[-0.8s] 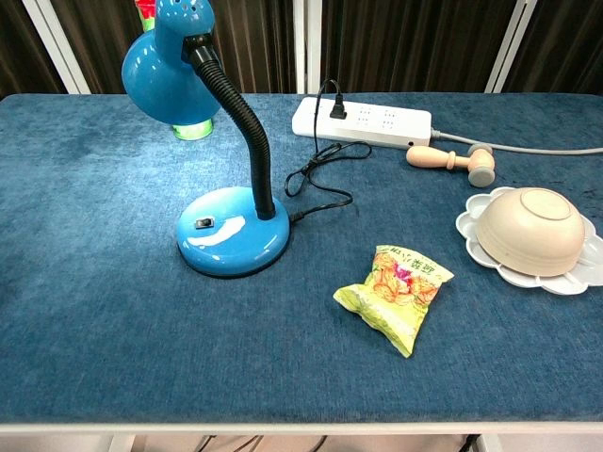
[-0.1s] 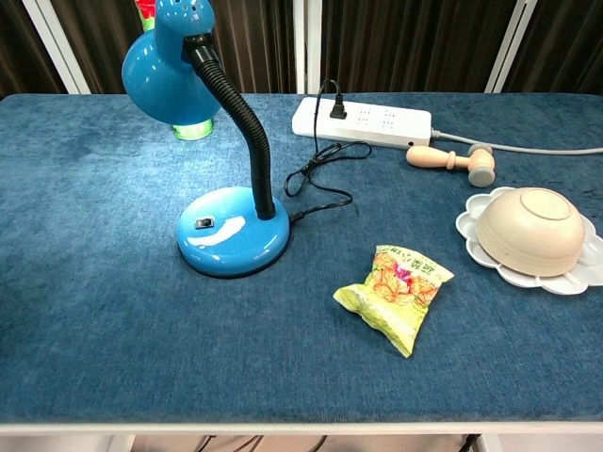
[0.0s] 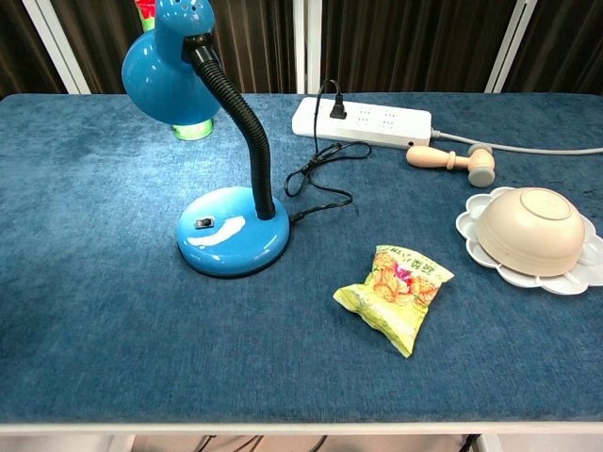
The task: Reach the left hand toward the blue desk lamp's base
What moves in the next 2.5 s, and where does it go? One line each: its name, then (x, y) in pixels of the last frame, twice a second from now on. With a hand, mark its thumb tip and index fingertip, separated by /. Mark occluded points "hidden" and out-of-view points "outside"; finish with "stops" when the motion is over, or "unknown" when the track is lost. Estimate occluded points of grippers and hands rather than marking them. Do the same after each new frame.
robot hand: outside (79, 245)/(134, 181) (134, 266)/(184, 210) (149, 272)/(198, 219) (160, 272)/(209, 224) (161, 274)/(210, 225)

